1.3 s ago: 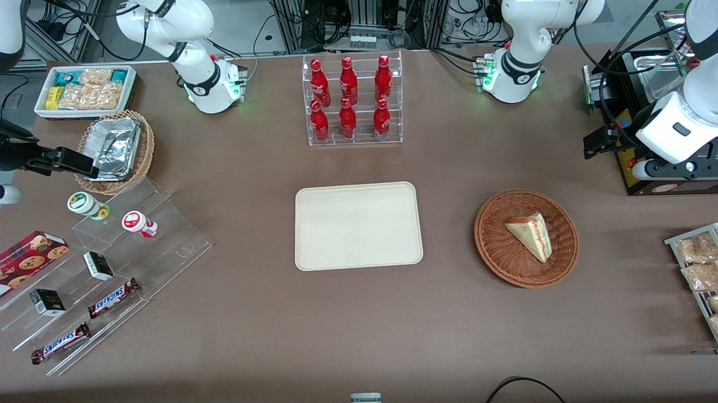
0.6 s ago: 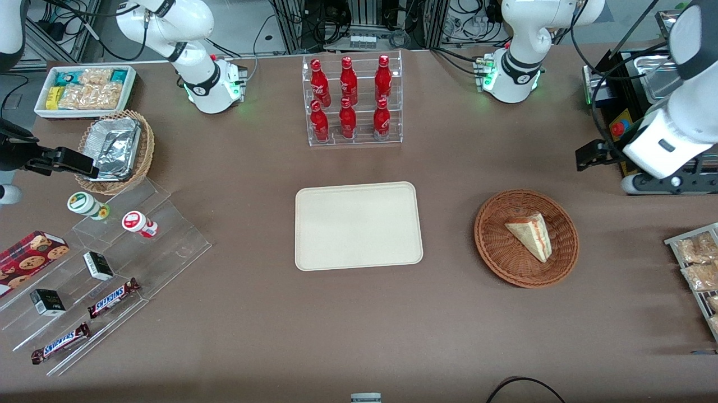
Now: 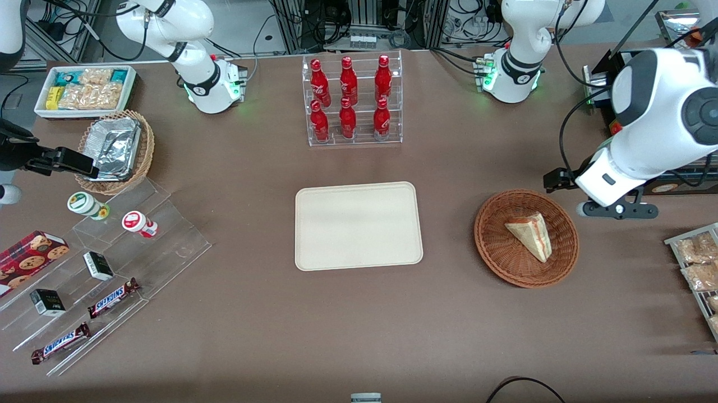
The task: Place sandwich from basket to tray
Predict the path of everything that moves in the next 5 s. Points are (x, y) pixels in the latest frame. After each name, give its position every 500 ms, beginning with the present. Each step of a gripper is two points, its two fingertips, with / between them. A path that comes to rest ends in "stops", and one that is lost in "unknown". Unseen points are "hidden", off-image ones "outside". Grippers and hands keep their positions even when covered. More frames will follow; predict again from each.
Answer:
triangular sandwich: (532, 235) (532, 235) (532, 235) (532, 235) (532, 235) (532, 235) (532, 235) (503, 232) (464, 227) (415, 224) (375, 223)
gripper: (549, 190)/(589, 191) (538, 206)/(574, 207) (543, 220)/(576, 213) (537, 234)/(561, 215) (531, 230)/(554, 211) (525, 236)/(545, 216) (525, 232)/(537, 221) (519, 217)/(525, 214) (468, 207)/(473, 206) (410, 205)/(415, 204) (370, 208)/(374, 207)

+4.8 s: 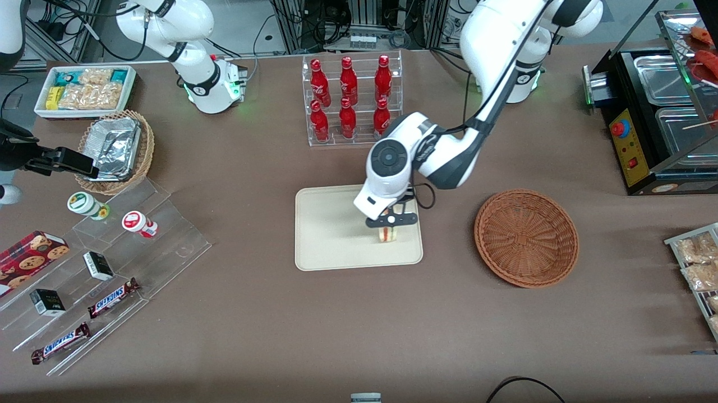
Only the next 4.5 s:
triangular sandwich: (386, 223) (363, 224) stops
gripper: (384, 205)/(389, 204) (359, 208)/(364, 207) (355, 209)/(360, 208) (353, 212)/(361, 210) (342, 215)/(369, 208) (340, 202)/(372, 194) (372, 201)/(407, 199) (444, 202)/(483, 206) (527, 191)/(568, 199) (566, 164)/(611, 170)

